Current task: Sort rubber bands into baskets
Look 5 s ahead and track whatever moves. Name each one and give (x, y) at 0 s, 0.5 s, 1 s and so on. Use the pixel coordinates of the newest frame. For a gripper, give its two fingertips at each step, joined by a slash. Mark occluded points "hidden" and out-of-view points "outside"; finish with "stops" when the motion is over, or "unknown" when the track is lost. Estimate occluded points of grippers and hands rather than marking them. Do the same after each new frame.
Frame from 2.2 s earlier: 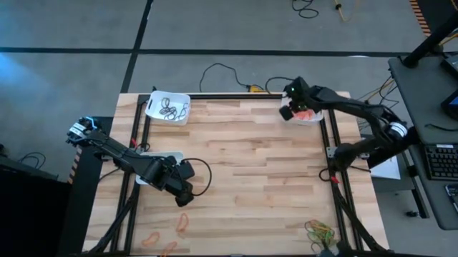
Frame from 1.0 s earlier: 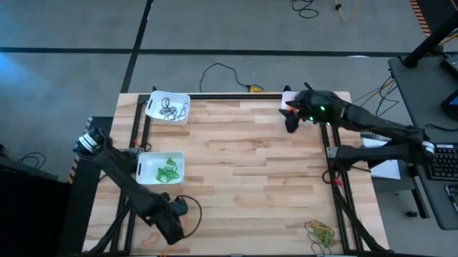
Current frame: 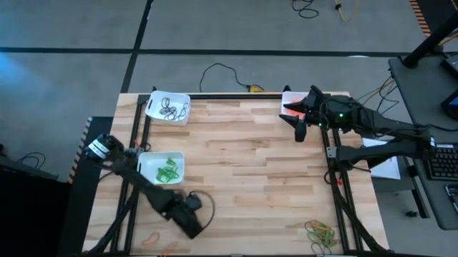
orange rubber band: hidden (244, 167) hidden hidden hidden hidden hidden (299, 112) stops
robot's left gripper: (194, 219)/(194, 219) (233, 184)/(233, 184) (253, 165)/(253, 165) (240, 169)/(242, 171) (217, 167)/(221, 173) (199, 178)/(203, 184) (184, 197)/(188, 203) (183, 201)/(187, 207) (177, 217)/(181, 223) (172, 242)/(176, 249) (172, 245)/(174, 249)
robot's right gripper: (278, 116)/(282, 107) (278, 137)/(278, 128) (273, 168)/(273, 159) (260, 175)/(259, 166) (249, 177)/(248, 169) (249, 168)/(249, 168) (275, 110)/(275, 110) (299, 103)/(299, 103) (294, 100)/(302, 98) (286, 97)/(294, 93) (283, 98)/(291, 94)

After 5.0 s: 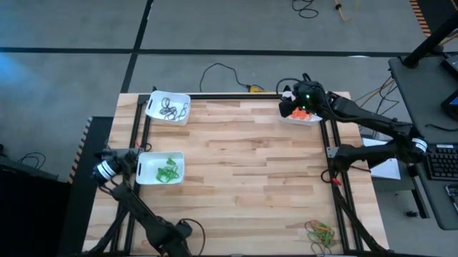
robot's left gripper: (172, 245)/(174, 249) (179, 222)/(179, 222) (235, 189)/(235, 189) (257, 176)/(257, 176) (251, 173)/(251, 179) (225, 171)/(227, 181) (224, 176)/(226, 186) (217, 180)/(220, 189) (211, 184)/(213, 193) (193, 204)/(195, 213) (190, 200)/(191, 211)
robot's right gripper: (283, 98)/(291, 94) (277, 95)/(284, 89) (270, 152)/(270, 144) (274, 181)/(274, 172) (262, 184)/(261, 173) (247, 186)/(246, 175) (233, 182)/(234, 171) (222, 188)/(223, 179) (223, 182)/(223, 181) (257, 141)/(257, 141) (294, 106)/(294, 106)

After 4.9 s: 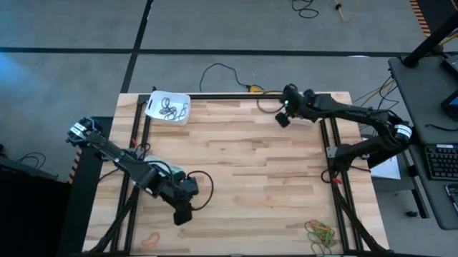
orange rubber band: (151, 240) hidden hidden hidden hidden hidden (235, 206) (244, 184) (246, 178) (247, 176) (248, 172)
robot's left gripper: (192, 199)/(194, 209) (152, 232)/(154, 242) (144, 245)/(147, 253) (146, 241)/(149, 249) (147, 236)/(149, 240) (174, 234)/(174, 234) (226, 210)/(226, 210) (244, 183)/(244, 183) (244, 185)/(244, 185) (243, 184)/(243, 184) (238, 180)/(238, 181)
robot's right gripper: (289, 108)/(289, 107) (297, 107)/(297, 107) (292, 106)/(297, 103) (285, 98)/(292, 94) (281, 98)/(286, 95) (268, 118)/(271, 114) (259, 172)/(258, 165) (271, 185)/(270, 175) (258, 185)/(256, 175) (249, 180)/(249, 173) (248, 174)/(248, 174)

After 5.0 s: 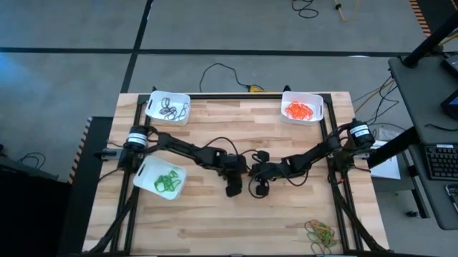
orange rubber band: (248, 172) hidden (275, 114) (286, 112) (297, 111) hidden hidden (299, 111) stops
white basket with green bands: (160, 177) (160, 177) (160, 177) (163, 178) (166, 180) (170, 175) stops
orange rubber band: (321, 230) (321, 230) (321, 230) (321, 230) (321, 230) (321, 230) hidden hidden hidden (291, 208) (278, 198)
green rubber band: (326, 238) (326, 238) (326, 238) (326, 238) (326, 238) (326, 238) (326, 238) (326, 238) (323, 234) (304, 218) (293, 205)
green rubber band: (321, 233) (321, 233) (321, 233) (321, 233) (321, 233) (321, 233) (321, 233) (321, 233) (318, 230) (300, 216) (281, 200)
robot's left gripper: (238, 180)/(238, 181) (223, 156)/(224, 164) (178, 171)/(181, 178) (171, 181)/(173, 187) (186, 178)/(188, 185) (183, 159)/(185, 166) (213, 152)/(216, 160) (216, 163)/(216, 172) (207, 180)/(206, 188) (206, 181)/(205, 189) (194, 165)/(195, 173)
robot's right gripper: (248, 174)/(248, 174) (258, 168)/(258, 168) (276, 111)/(276, 111) (298, 98)/(298, 98) (297, 106)/(302, 104) (288, 125)/(295, 120) (303, 189)/(308, 181) (322, 234)/(330, 225) (324, 242)/(334, 232) (314, 225)/(314, 225) (260, 171)/(260, 171)

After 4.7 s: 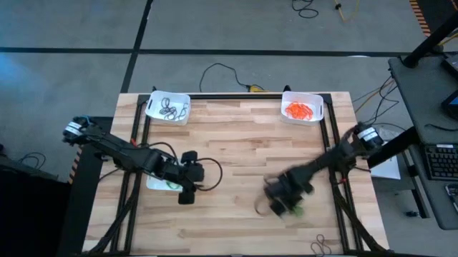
orange rubber band: (291, 208) (270, 191) (250, 173) (243, 170) hidden hidden (242, 161) (237, 165) hidden hidden hidden
green rubber band: (297, 211) (290, 201) (283, 192) (280, 188) stops
green rubber band: (293, 210) (272, 193) (251, 175) (244, 170) hidden hidden (245, 167) stops
robot's left gripper: (203, 177)/(203, 185) (191, 158)/(193, 165) (208, 160)/(211, 166) (224, 168)/(226, 175) (217, 167)/(218, 172) (212, 160)/(213, 165) (211, 161)/(213, 165) (219, 166)/(220, 171) (216, 179)/(218, 184) (211, 184)/(213, 189) (211, 181)/(213, 186)
robot's right gripper: (294, 210)/(294, 210) (248, 160)/(248, 160) (246, 168)/(248, 162) (249, 176)/(249, 171) (244, 173)/(244, 171) (245, 172)/(245, 172) (244, 171)/(244, 171) (243, 167)/(243, 167) (235, 164)/(237, 162) (236, 174)/(237, 172) (235, 171)/(236, 168)

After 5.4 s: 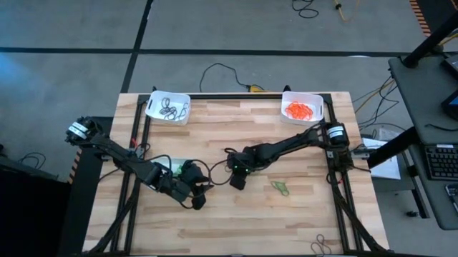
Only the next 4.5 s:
robot's left gripper: (211, 180)/(213, 185) (212, 179)/(214, 184) (212, 179)/(214, 184) (212, 179)/(214, 184) (208, 185)/(209, 190) (197, 175)/(196, 181) (195, 164)/(196, 170) (188, 175)/(188, 181) (186, 176)/(186, 182) (186, 171)/(187, 178)
robot's right gripper: (236, 174)/(237, 171) (237, 169)/(237, 169) (258, 137)/(258, 137) (292, 108)/(292, 108) (299, 109)/(303, 108) (280, 116)/(285, 112) (250, 165)/(251, 161) (244, 165)/(244, 164) stops

